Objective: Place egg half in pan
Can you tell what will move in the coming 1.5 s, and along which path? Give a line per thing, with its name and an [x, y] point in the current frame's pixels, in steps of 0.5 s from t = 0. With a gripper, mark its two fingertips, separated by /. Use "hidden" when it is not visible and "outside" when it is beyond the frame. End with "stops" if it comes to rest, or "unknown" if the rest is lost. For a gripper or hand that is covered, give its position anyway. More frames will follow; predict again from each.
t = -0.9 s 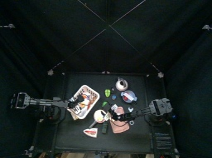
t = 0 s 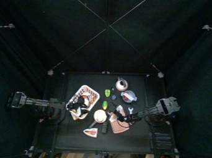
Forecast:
toy egg half: [80, 111] [88, 115] [100, 118] [101, 119]
robot's left gripper: [91, 108]/[92, 114] [99, 110]/[99, 116] [101, 110]/[101, 116] [101, 110]/[101, 117]

